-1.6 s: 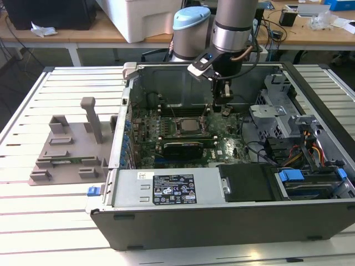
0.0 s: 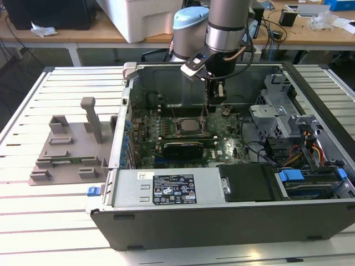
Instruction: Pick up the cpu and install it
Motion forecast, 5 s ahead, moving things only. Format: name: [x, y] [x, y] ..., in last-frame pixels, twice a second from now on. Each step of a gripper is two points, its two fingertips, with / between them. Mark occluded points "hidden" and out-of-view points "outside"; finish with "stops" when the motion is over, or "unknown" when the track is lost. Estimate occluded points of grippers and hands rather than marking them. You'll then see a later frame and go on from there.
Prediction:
metal CPU socket retention plate: [202, 115] [197, 119] [192, 123] [190, 125] stops
gripper: [210, 111]/[210, 111] [209, 111]/[209, 111] [207, 111]/[207, 111] [206, 111]/[206, 111] [203, 111]/[202, 111] [201, 111]/[201, 111] [198, 112]/[198, 111] [196, 113]/[196, 113] [190, 118]/[190, 118] [182, 123]/[182, 123] [182, 123]/[182, 123]

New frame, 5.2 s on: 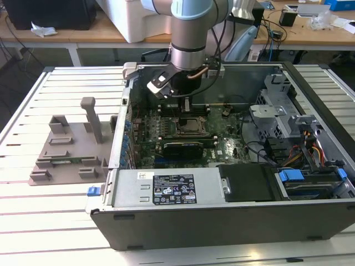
gripper: [182, 123]/[182, 123] [186, 122]/[186, 122] [190, 122]/[190, 121] [195, 121]/[195, 121] [196, 120]/[196, 120] [196, 119]/[196, 119] [196, 118]/[196, 118] [196, 116]/[196, 116] [196, 115]/[196, 115] [197, 112]/[197, 111] [197, 109]/[197, 108]

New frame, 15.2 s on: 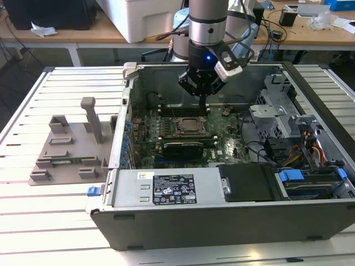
gripper: [202, 106]/[201, 106] [202, 106]/[201, 106] [202, 105]/[201, 106] [199, 106]/[199, 106] [194, 106]/[193, 106] [187, 106]/[187, 106] [181, 106]/[181, 106] [175, 106]/[175, 106] [170, 106]/[170, 106] [164, 105]/[164, 105] [164, 102]/[163, 102]

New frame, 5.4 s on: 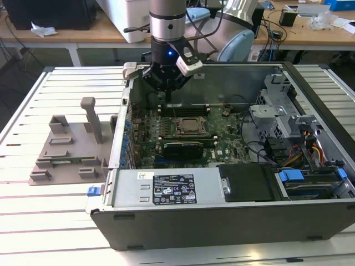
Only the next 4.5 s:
thin metal socket lever: [174, 111] [177, 112] [180, 112] [183, 112] [186, 112] stops
gripper: [166, 101]/[166, 101] [172, 101]/[172, 101] [179, 101]/[179, 101] [182, 101]/[182, 101] [182, 101]/[182, 101] [181, 102]/[181, 102] [181, 104]/[181, 104] [181, 108]/[181, 108] [183, 110]/[183, 110] [185, 111]/[185, 111]

